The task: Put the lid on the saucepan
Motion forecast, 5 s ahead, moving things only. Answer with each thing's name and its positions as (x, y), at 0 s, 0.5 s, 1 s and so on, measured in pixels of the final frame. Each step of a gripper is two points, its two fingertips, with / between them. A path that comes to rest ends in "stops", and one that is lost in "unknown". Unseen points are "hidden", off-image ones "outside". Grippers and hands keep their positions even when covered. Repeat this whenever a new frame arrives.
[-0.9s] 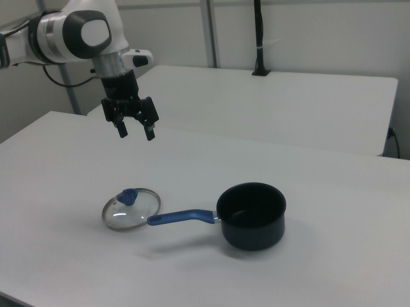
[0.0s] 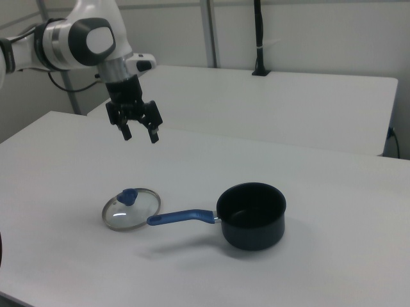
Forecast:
glass lid with blue knob: (131, 209) (131, 209) (132, 209) (134, 208) (136, 208) (137, 207) (136, 207) (138, 190) (141, 166) (177, 174) (227, 193)
gripper: (155, 142)/(130, 139) (145, 171)/(119, 169) (132, 185)/(107, 181) (133, 195)/(110, 192) (137, 194)/(119, 191) (146, 190)/(120, 188) (146, 201)/(122, 199) (143, 200)/(129, 199) (145, 170)/(131, 168) (189, 156)/(174, 155) (238, 189)/(221, 188)

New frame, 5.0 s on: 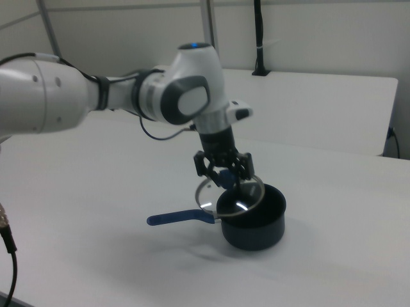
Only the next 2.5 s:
glass lid with blue knob: (230, 194) (247, 192) (247, 194) (247, 197) (248, 199) (249, 201)
gripper: (240, 191)/(223, 189) (257, 189)/(240, 188) (257, 193)/(239, 192) (263, 193)/(238, 190) (262, 184)/(230, 181) (215, 154)/(187, 150)

